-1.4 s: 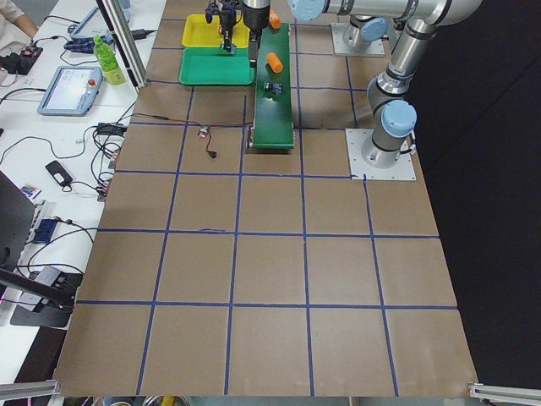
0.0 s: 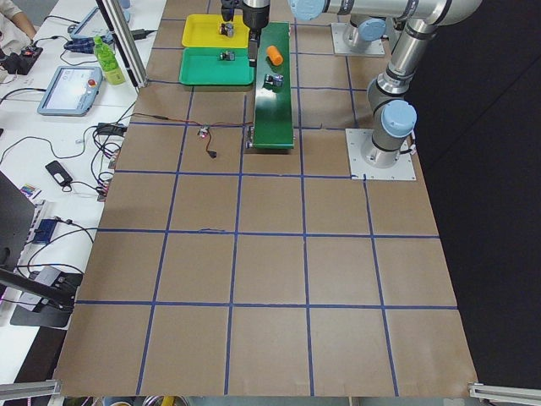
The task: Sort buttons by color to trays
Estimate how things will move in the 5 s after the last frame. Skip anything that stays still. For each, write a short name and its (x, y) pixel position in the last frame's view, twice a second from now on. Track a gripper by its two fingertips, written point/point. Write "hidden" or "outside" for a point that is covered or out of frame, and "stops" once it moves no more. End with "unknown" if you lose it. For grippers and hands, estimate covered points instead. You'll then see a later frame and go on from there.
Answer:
dark push button: (273, 80) (274, 78) (274, 75) (274, 73) (274, 70) (274, 68) (274, 66) (274, 63) (274, 61) (274, 59) (274, 56)
orange cylinder: (275, 55) (275, 53) (275, 51) (275, 49) (275, 46) (275, 44) (275, 42) (275, 40) (275, 38) (275, 36) (274, 33)
robot's right gripper: outside outside outside outside (276, 2)/outside (278, 4)/outside (282, 8)/outside (282, 9)/outside (282, 16)/(284, 5) (279, 23)/(282, 13) (278, 35)/(281, 24)

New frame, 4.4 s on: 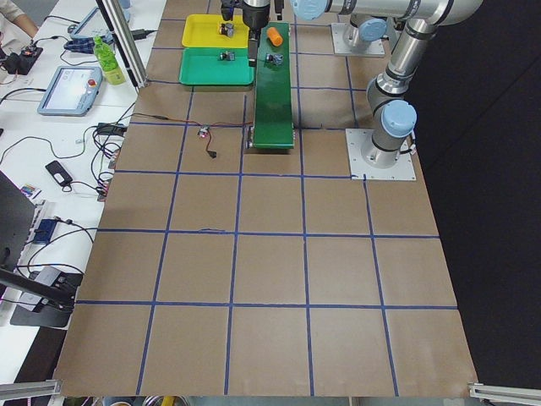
dark push button: (274, 59) (274, 57) (274, 55) (274, 53) (274, 52) (271, 51) (254, 50) (237, 50) (221, 49) (221, 56) (221, 60)
orange cylinder: (275, 36) (274, 34) (274, 32) (274, 30) (274, 28) (274, 27) (274, 25) (274, 22) (274, 20) stops
robot's right gripper: (280, 22)/(282, 11) (278, 32)/(281, 21) (280, 46)/(283, 35) (284, 55)/(286, 43) (280, 58)/(283, 47) (281, 57)/(283, 48) (274, 46)/(275, 41) (254, 40)/(255, 36) (228, 55)/(229, 51) (225, 61)/(227, 52) (234, 44)/(237, 30)

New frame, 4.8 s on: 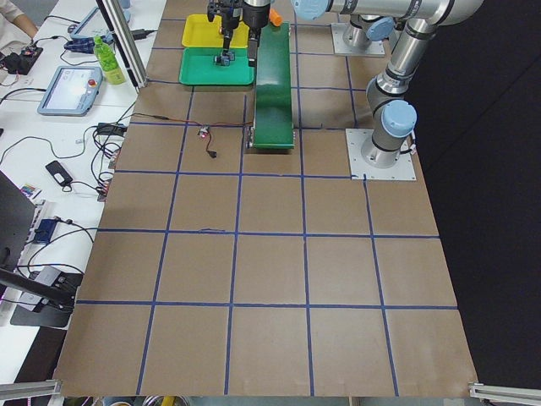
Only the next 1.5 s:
robot's right gripper: (227, 53)/(230, 40) (248, 23)/(250, 10) (268, 1)/outside outside

